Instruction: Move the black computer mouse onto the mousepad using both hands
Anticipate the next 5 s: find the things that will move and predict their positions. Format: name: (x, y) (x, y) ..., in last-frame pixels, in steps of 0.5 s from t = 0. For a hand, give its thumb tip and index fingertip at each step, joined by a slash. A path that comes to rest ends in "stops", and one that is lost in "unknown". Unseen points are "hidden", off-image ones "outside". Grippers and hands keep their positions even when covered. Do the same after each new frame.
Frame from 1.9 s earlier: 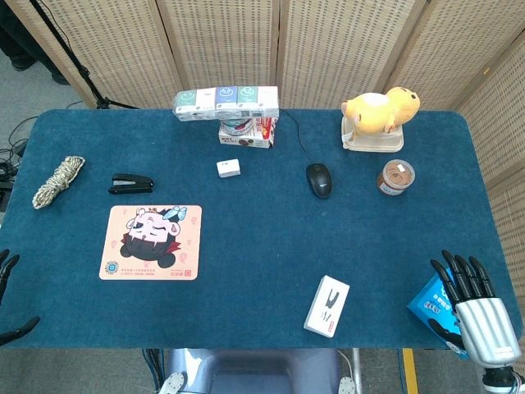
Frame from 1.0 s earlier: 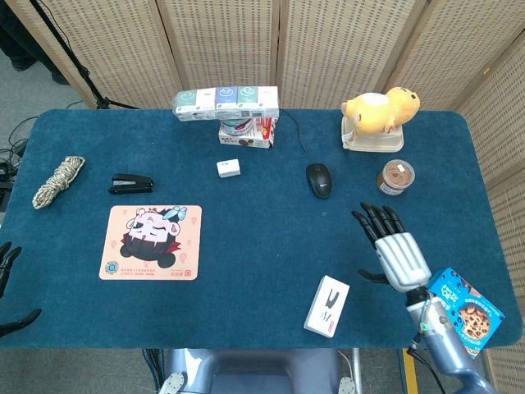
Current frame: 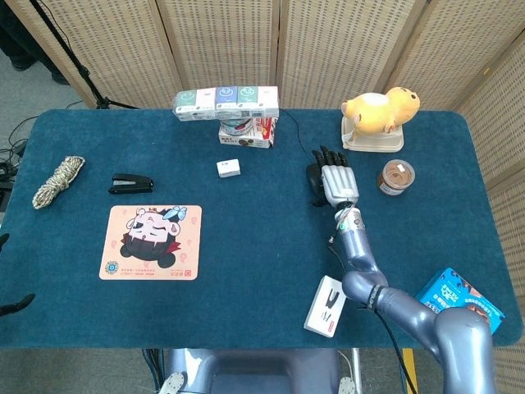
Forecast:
black computer mouse: (319, 180) (319, 180) (316, 182) (316, 181) (314, 181) (291, 208) (267, 258) (255, 265) (249, 269) stops
left robot hand: (34, 295)/(8, 235) (33, 292)/(6, 232) (31, 290)/(3, 231) (32, 290)/(3, 231) (34, 293)/(6, 233) (36, 297)/(10, 236) (37, 300)/(11, 239) (36, 300)/(11, 239) (38, 300)/(14, 239) (82, 289)/(86, 232) (147, 286)/(175, 237)
right robot hand: (312, 203)/(313, 151) (298, 195)/(308, 147) (302, 197)/(312, 150) (308, 196)/(312, 161) (308, 195)/(307, 167) (287, 225)/(280, 196) (267, 277)/(252, 247) (259, 287)/(238, 249) (262, 293)/(237, 250) (334, 279)/(319, 226) (403, 284)/(403, 225)

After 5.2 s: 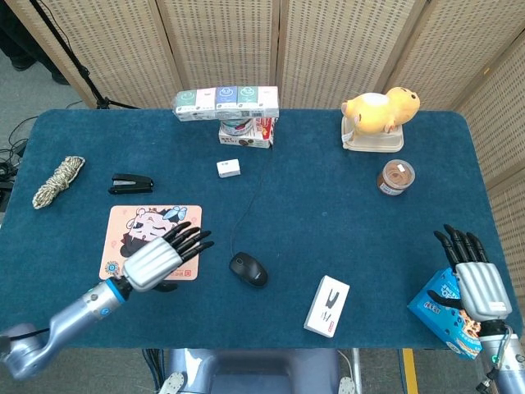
black computer mouse: (249, 269) (249, 269) (249, 269) (249, 269) (249, 268) (224, 259) (167, 250) (149, 249) (147, 245) (148, 241) (148, 240)
left robot hand: (176, 286)/(213, 243) (220, 285)/(262, 250) (231, 284)/(272, 250) (240, 286)/(278, 259) (244, 285)/(270, 264) (217, 274)/(244, 257) (162, 266)/(187, 249) (145, 264)/(163, 250) (143, 261)/(163, 246) (147, 259)/(170, 241) (147, 259)/(178, 238)
right robot hand: (428, 292)/(435, 232) (449, 284)/(466, 223) (448, 284)/(465, 223) (450, 284)/(468, 222) (450, 284)/(470, 222) (448, 285)/(467, 224) (449, 283)/(465, 223) (446, 284)/(461, 224) (444, 284)/(459, 224) stops

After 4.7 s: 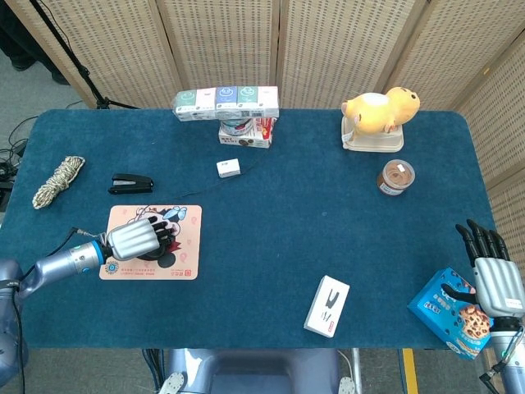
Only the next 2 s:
left robot hand: (148, 259)/(173, 240) (146, 259)/(180, 237) (139, 257)/(180, 232) (121, 268)/(159, 238) (100, 285)/(100, 227)
right robot hand: (442, 285)/(456, 225) (441, 285)/(456, 225) (440, 286)/(454, 227) (434, 292)/(445, 231) (430, 295)/(436, 234)

